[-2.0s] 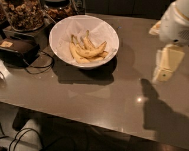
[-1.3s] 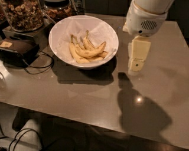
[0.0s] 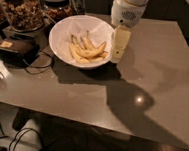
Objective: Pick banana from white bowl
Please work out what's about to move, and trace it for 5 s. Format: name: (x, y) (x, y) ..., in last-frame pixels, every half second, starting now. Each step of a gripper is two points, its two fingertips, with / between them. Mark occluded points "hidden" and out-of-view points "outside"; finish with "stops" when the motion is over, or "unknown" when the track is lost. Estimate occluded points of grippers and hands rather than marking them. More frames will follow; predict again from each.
robot gripper: (114, 62)/(113, 24) (106, 57)/(106, 23) (98, 52)/(99, 21) (95, 53)/(96, 23) (95, 55)/(95, 25) (94, 56)/(94, 27) (94, 57)/(95, 28) (95, 56)/(96, 28) (94, 54)/(95, 27) (92, 55)/(93, 29) (91, 56)/(91, 31)

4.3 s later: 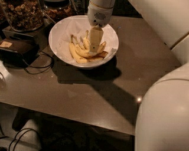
robot gripper: (93, 55)/(94, 28) (91, 56)/(92, 30) (90, 57)/(91, 32) (90, 56)/(91, 32) (90, 56)/(91, 32) (90, 56)/(90, 34) (89, 57)/(89, 35) (89, 58)/(89, 36) (89, 59)/(89, 38) (90, 61)/(89, 40) (90, 61)/(89, 44)

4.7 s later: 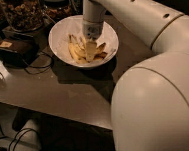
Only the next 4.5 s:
yellow banana with brown spots: (89, 52) (89, 52) (89, 52) (89, 51) (88, 47) (88, 47) (88, 44) (88, 44) (90, 50) (91, 55)
robot gripper: (89, 61)/(89, 41) (90, 61)/(90, 45) (90, 60)/(90, 48) (91, 59)/(91, 49) (91, 55)/(91, 46) (91, 55)/(91, 46) (90, 53)/(91, 43) (91, 54)/(92, 43) (93, 60)/(93, 49) (93, 66)/(94, 55)

